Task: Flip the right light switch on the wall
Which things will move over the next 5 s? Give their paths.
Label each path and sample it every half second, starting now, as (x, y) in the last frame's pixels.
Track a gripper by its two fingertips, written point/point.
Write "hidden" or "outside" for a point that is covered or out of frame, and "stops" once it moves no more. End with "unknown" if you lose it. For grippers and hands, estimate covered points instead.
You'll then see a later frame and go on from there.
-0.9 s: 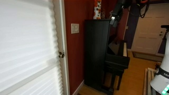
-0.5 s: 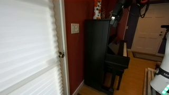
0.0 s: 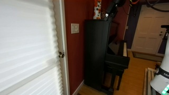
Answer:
gripper: (108, 23)/(104, 21) (95, 20)/(91, 19) (89, 21)/(85, 20) (86, 25)/(84, 25) (82, 28)/(82, 28) (80, 29)/(80, 29) (79, 30)/(79, 30) (78, 30)/(78, 30) (81, 33)/(81, 33) (93, 26)/(90, 26) (106, 16)/(100, 15)

